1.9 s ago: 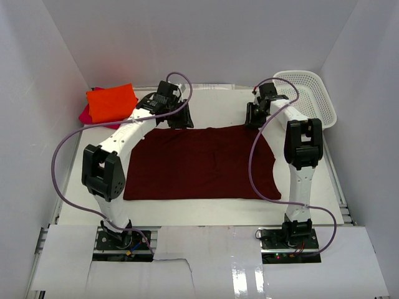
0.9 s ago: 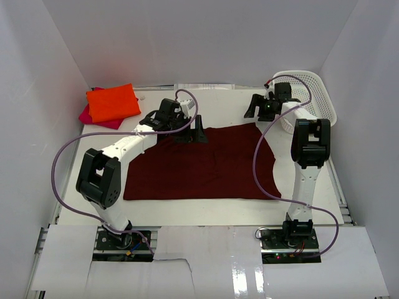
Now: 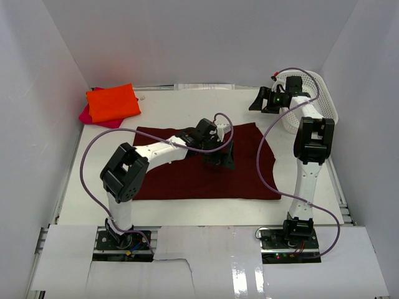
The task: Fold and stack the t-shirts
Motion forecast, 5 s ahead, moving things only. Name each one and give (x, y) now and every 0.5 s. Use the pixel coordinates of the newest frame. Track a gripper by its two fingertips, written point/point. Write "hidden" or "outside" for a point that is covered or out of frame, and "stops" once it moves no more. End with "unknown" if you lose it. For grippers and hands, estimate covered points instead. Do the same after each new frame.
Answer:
dark red t-shirt: (202, 164) (202, 164) (202, 164) (199, 167) (197, 168) (195, 171) stops
robot's left gripper: (220, 165)/(235, 168) (226, 162)/(242, 166) (223, 167)/(239, 169) (218, 173)/(234, 175) (215, 177)/(230, 179) stops
robot's right gripper: (250, 108)/(262, 110) (250, 115)/(261, 119) (247, 122)/(256, 125) (244, 125)/(247, 126) (237, 128)/(238, 128) (217, 133)/(217, 133) (233, 184)/(233, 184) (232, 162)/(242, 162) (237, 159)/(246, 160) (240, 158)/(241, 158) (239, 142)/(241, 143)

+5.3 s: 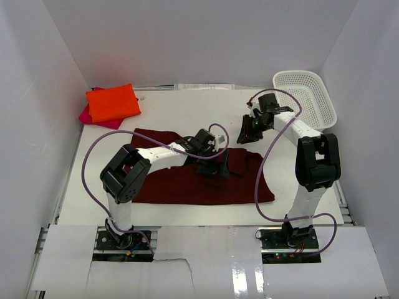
dark red t-shirt: (193, 172) (193, 172) (193, 172) (193, 172) (195, 169) (196, 167) stops
robot's left gripper: (212, 176)/(229, 178) (212, 176)/(229, 178) (212, 176)/(229, 178) (212, 176)/(229, 178) (212, 176)/(229, 178) (212, 176)/(229, 178) (214, 177)/(230, 179) (213, 178)/(230, 180) (216, 137)/(234, 137) (172, 134)/(188, 128) (174, 145)/(191, 140)
robot's right gripper: (238, 141)/(241, 142) (239, 146)/(247, 147) (241, 148)/(249, 149) (241, 149)/(245, 150) (240, 142)/(240, 142) (246, 116)/(246, 116) (244, 105)/(245, 105) (240, 98)/(240, 98) (240, 100)/(245, 103) (240, 116)/(247, 117) (242, 157)/(250, 160)

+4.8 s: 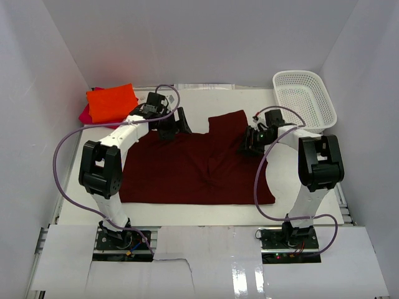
dark red t-shirt: (198, 165) (199, 166) (204, 165) (208, 166) stops
robot's left gripper: (175, 139)/(191, 133) (174, 147)/(191, 141) (170, 150)/(187, 144) (155, 137)/(172, 129) (143, 124)/(159, 115) (142, 126)/(158, 118) (142, 126)/(158, 117) (142, 126)/(158, 117) (142, 126)/(158, 117) (142, 127)/(158, 119) (143, 133)/(156, 128)
robot's right gripper: (237, 152)/(244, 154) (245, 159)/(251, 161) (252, 160)/(259, 162) (260, 151)/(269, 153) (254, 127)/(263, 128) (250, 109)/(261, 111) (250, 109)/(257, 109) (253, 110)/(259, 111) (254, 110)/(256, 110) (253, 110)/(253, 110) (252, 110)/(253, 110)

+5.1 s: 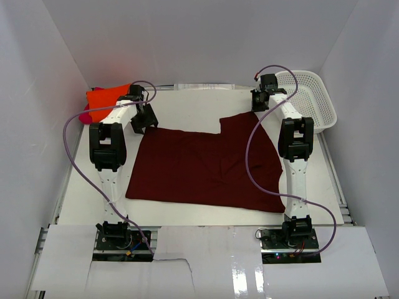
robot's left gripper: (143, 133)/(156, 127) (142, 129)/(155, 123) (143, 127)/(154, 122) (146, 128)/(151, 126) (148, 128)/(148, 128) (148, 127)/(148, 127) (148, 126)/(148, 126) (146, 123)/(146, 123) (145, 126)/(145, 126) (144, 126)/(144, 126) (140, 125)/(140, 125)
robot's right gripper: (252, 110)/(253, 110) (252, 110)/(253, 110) (252, 110)/(253, 110) (252, 110)/(252, 110) (252, 110)/(252, 110) (251, 110)/(252, 110) (256, 95)/(257, 95) (258, 108)/(258, 108) (262, 105)/(262, 105) (263, 119)/(263, 119) (265, 125)/(266, 125)

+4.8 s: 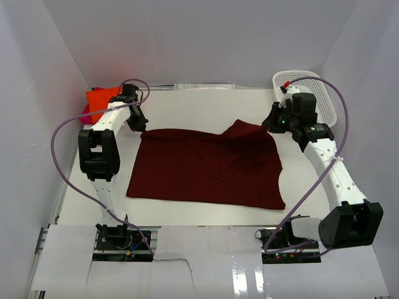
dark red t-shirt: (208, 166) (208, 169) (206, 172) (205, 176) (205, 177) (205, 178) (205, 178) (205, 178) (205, 178) (205, 178) (205, 174)
robot's left gripper: (143, 130)/(143, 130) (140, 126)/(140, 126) (138, 137)/(138, 137) (136, 141)/(136, 141) (136, 150)/(136, 150) (135, 150)/(135, 150) (125, 161)/(141, 152) (130, 140)/(144, 132) (144, 140)/(149, 136) (149, 148)/(153, 146) (150, 156)/(153, 154)
robot's right gripper: (263, 122)/(264, 122) (266, 130)/(267, 130) (268, 146)/(268, 146) (263, 170)/(263, 170) (264, 184)/(264, 184) (264, 193)/(264, 193) (259, 194)/(270, 198) (258, 168)/(270, 172) (262, 163)/(262, 163) (262, 163)/(263, 163) (261, 157)/(261, 157)

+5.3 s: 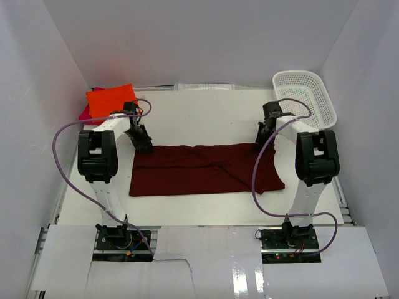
dark red t-shirt: (206, 169) (203, 158) stops
robot's left gripper: (149, 153)/(153, 151) (145, 146)/(148, 144) (140, 139)/(145, 136) (174, 124)/(181, 121) (192, 137)/(199, 134) (195, 141)/(202, 139) (196, 143)/(203, 140) (196, 143)/(203, 141) (196, 144)/(203, 142) (195, 144)/(202, 142) (180, 143)/(186, 140)
robot's right gripper: (258, 148)/(258, 148) (255, 137)/(256, 137) (253, 134)/(256, 135) (238, 135)/(245, 136) (230, 148)/(237, 149) (230, 150)/(231, 150) (228, 157)/(229, 157) (223, 170)/(224, 170) (214, 171)/(218, 173) (219, 163)/(224, 164) (220, 174)/(225, 176)

